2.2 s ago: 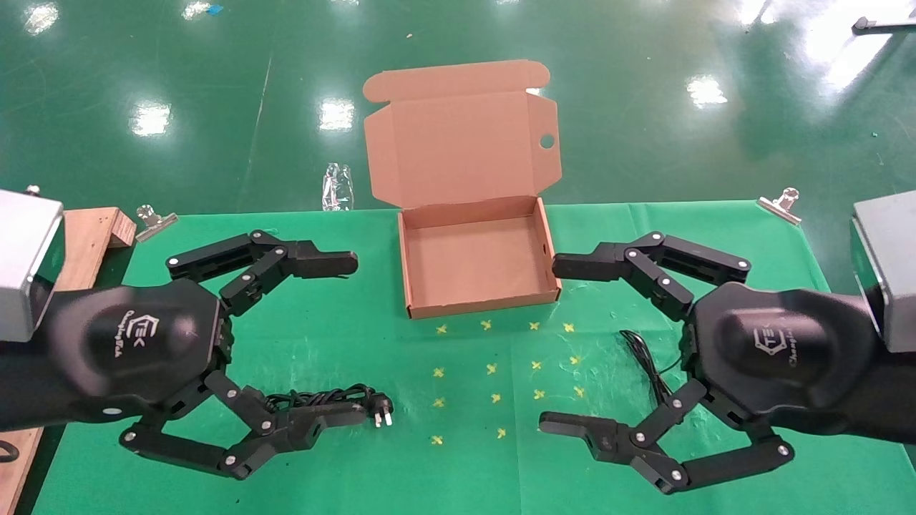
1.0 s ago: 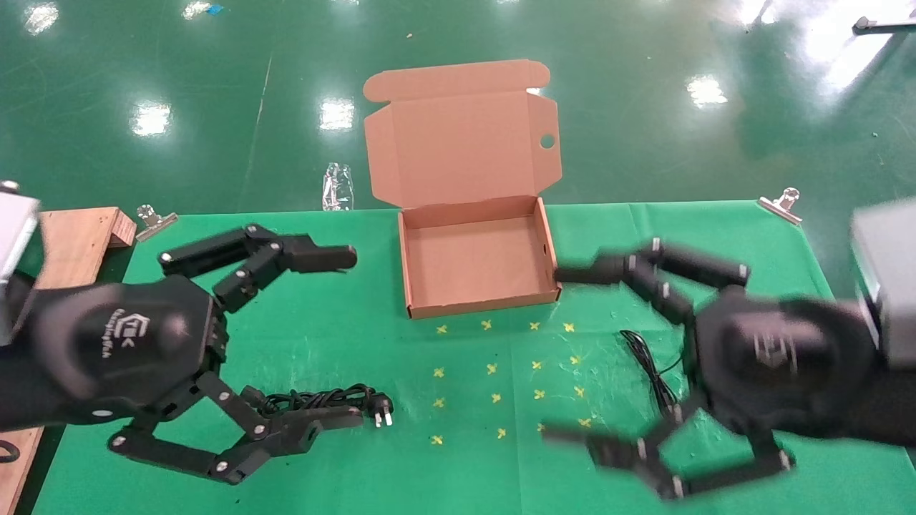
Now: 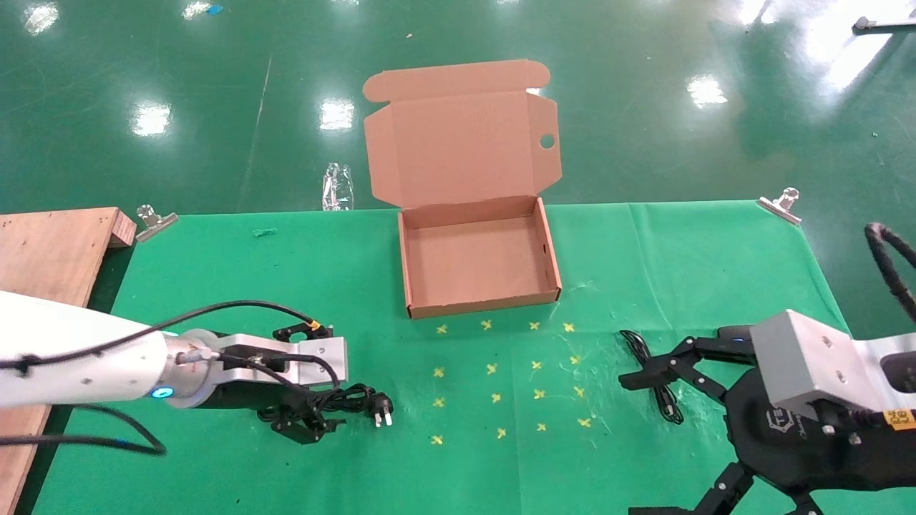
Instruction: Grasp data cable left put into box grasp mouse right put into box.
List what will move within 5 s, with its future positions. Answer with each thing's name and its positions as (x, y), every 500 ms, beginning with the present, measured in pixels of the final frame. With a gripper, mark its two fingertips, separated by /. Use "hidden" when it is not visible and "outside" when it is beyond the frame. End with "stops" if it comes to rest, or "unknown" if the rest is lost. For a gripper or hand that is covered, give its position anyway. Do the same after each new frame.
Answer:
black bundled power cable: (325, 405) (325, 405) (325, 405) (325, 405) (325, 405) (325, 405) (325, 405) (325, 405) (325, 403) (326, 401) (340, 353)
black wired mouse: (754, 351) (754, 351) (754, 351) (754, 351) (754, 351) (754, 351) (753, 349) (751, 348) (750, 347) (749, 345) (722, 327)
robot's left gripper: (324, 419)/(327, 360) (318, 423)/(319, 366) (317, 430)/(318, 373) (317, 430)/(318, 373) (317, 429)/(319, 373) (317, 429)/(319, 372) (317, 429)/(319, 372) (317, 429)/(319, 373) (319, 425)/(320, 376) (322, 414)/(323, 386) (322, 401)/(323, 388)
robot's right gripper: (649, 492)/(639, 391) (644, 501)/(632, 399) (650, 514)/(648, 433) (653, 454)/(670, 398) (654, 426)/(676, 374) (657, 426)/(684, 381) (654, 407)/(683, 368) (650, 390)/(681, 353) (650, 392)/(677, 359) (652, 385)/(668, 366) (657, 372)/(662, 365)

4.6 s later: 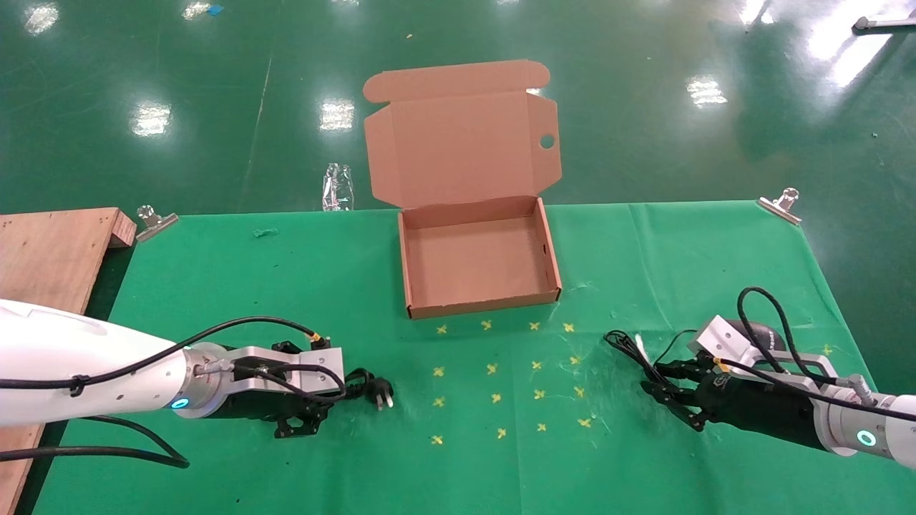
black bundled power cable: (326, 393) (344, 343) (392, 293) (520, 254) (489, 259) stops
black wired mouse: (749, 345) (716, 323) (688, 294) (670, 263) (651, 299) (672, 285) (507, 254) (464, 230) (482, 231) (490, 232) (495, 233)
robot's left gripper: (323, 412)/(323, 387) (322, 393)/(322, 381) (413, 293)/(412, 281) (492, 270)/(492, 259) (480, 267)/(480, 256) (394, 231)/(387, 208) (329, 225)/(311, 185) stops
robot's right gripper: (653, 383)/(666, 367) (661, 360)/(665, 355) (712, 272)/(716, 266) (762, 251)/(766, 244) (753, 259)/(757, 251) (708, 251)/(711, 243) (547, 202)/(549, 194) (524, 233)/(526, 227) (518, 248)/(520, 240) (516, 264)/(523, 242) (504, 302)/(521, 254)

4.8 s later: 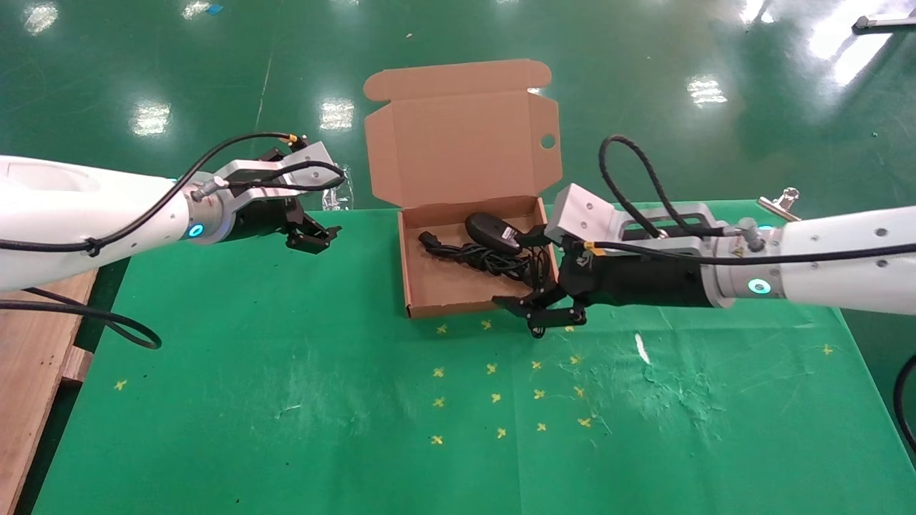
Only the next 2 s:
robot's left gripper: (329, 229)/(307, 180) (332, 244)/(309, 196) (356, 301)/(333, 255) (385, 340)/(363, 288) (393, 364)/(377, 292)
robot's right gripper: (507, 287)/(520, 250) (504, 320)/(524, 259) (519, 344)/(537, 265) (559, 382)/(569, 273) (573, 395)/(580, 277)

